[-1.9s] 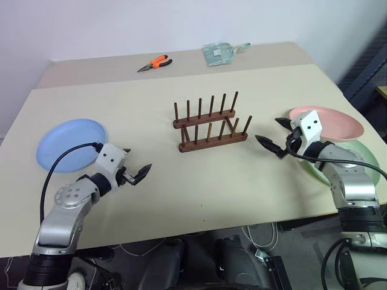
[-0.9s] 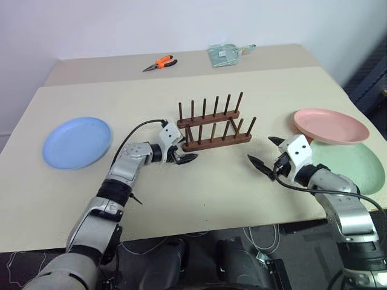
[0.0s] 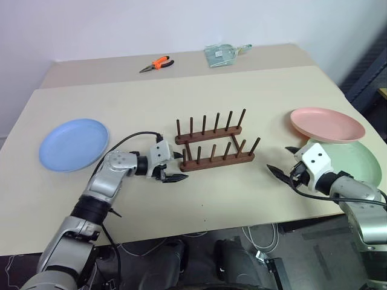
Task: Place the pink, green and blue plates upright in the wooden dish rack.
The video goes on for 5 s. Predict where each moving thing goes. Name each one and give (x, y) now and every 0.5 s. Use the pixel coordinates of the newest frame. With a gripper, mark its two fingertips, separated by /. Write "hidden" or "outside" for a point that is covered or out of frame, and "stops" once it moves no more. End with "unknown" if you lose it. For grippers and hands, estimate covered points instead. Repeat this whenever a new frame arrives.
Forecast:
wooden dish rack: (216, 144) (222, 144) (219, 131) (214, 127) stops
pink plate: (328, 125) (335, 130) (331, 130) (327, 127) (329, 126) (331, 125) (309, 90) (281, 74) (260, 91) (249, 97) (247, 100)
green plate: (343, 165) (350, 169) (347, 168) (343, 167) (345, 167) (346, 167) (345, 164) stops
blue plate: (74, 145) (82, 141) (82, 143) (76, 146) stops
left gripper: (184, 156)/(189, 176) (190, 173)/(192, 178) (192, 155)/(193, 157) (188, 157)/(189, 159) (197, 166)/(198, 168) (203, 168)/(204, 170) (198, 166)/(199, 167) (193, 163)/(194, 165) (192, 162)/(192, 164) (193, 162)/(194, 164) (196, 164)/(197, 166)
right gripper: (267, 164)/(285, 147) (245, 164)/(251, 160) (239, 151)/(242, 149) (257, 150)/(270, 133) (287, 148)/(302, 127) (310, 146)/(316, 135) (306, 110)/(308, 103) (277, 88)/(280, 86) (255, 92)/(259, 91) (284, 71)/(306, 69) (294, 135)/(312, 131)

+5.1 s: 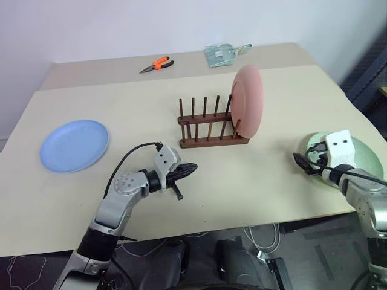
green plate: (344, 161) (349, 155) (333, 15) (216, 82) (219, 95) (220, 103) (223, 103) (223, 103) (214, 103) stops
blue plate: (74, 146) (75, 145) (77, 144) (75, 144) (73, 146) (73, 145) (76, 143) (85, 137) (149, 77) (155, 81) (146, 80)
left gripper: (197, 164)/(198, 166) (197, 165)/(197, 167) (184, 159)/(185, 161) (158, 155)/(159, 157) (160, 154)/(164, 158) (134, 155)/(141, 162) (69, 158)/(72, 167) (60, 152)/(63, 157) (113, 76)/(115, 80) (119, 77)/(121, 80) (111, 77)/(112, 81)
right gripper: (293, 153)/(309, 149) (311, 151)/(314, 145) (312, 0)/(318, 0) (214, 61)/(218, 60) (214, 65)/(224, 64) (198, 77)/(217, 64) (170, 116)/(182, 80) (168, 126)/(180, 88) (161, 138)/(164, 101) (165, 111)/(164, 107) (161, 136)/(160, 109)

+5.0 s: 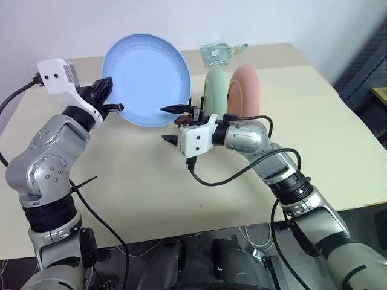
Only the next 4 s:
blue plate: (146, 80) (151, 79) (154, 51) (177, 79) (184, 83) (188, 97) (190, 105) stops
left gripper: (111, 77)/(112, 81) (115, 72)/(117, 76) (11, 44)/(6, 51) (129, 147)/(147, 152) (134, 146)/(151, 152) (138, 147)/(155, 154) (142, 149)/(159, 156) (107, 155)/(130, 157) (85, 159)/(112, 158)
right gripper: (161, 136)/(160, 109) (168, 121)/(166, 116) (164, 101)/(163, 96) (171, 98)/(175, 98) (177, 98)/(181, 98) (198, 81)/(205, 75) (221, 56)/(232, 42) (265, 105)/(272, 98) (285, 140)/(296, 134)

